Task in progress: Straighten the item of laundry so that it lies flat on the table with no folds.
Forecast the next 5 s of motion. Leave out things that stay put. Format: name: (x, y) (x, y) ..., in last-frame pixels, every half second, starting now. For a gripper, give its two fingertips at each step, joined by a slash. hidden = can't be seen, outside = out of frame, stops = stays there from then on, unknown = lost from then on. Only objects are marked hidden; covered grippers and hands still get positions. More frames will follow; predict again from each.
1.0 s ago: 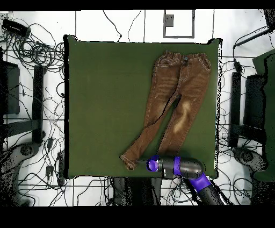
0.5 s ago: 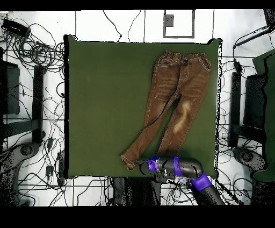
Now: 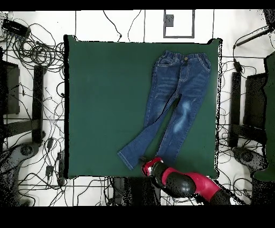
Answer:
gripper: (140, 159)/(140, 159) (143, 163)/(143, 163) (139, 167)/(146, 164) (138, 157)/(146, 155) (136, 147)/(144, 146) (140, 141)/(148, 140) (142, 132)/(151, 131) (148, 125)/(156, 124) (152, 118)/(160, 118) (152, 115)/(160, 114) (151, 115)/(159, 115)

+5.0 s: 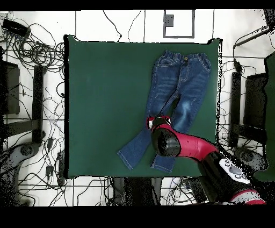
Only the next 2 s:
gripper: (151, 115)/(159, 115) (152, 120)/(160, 119) (154, 132)/(162, 131) (158, 139)/(166, 138) (161, 140)/(169, 140)

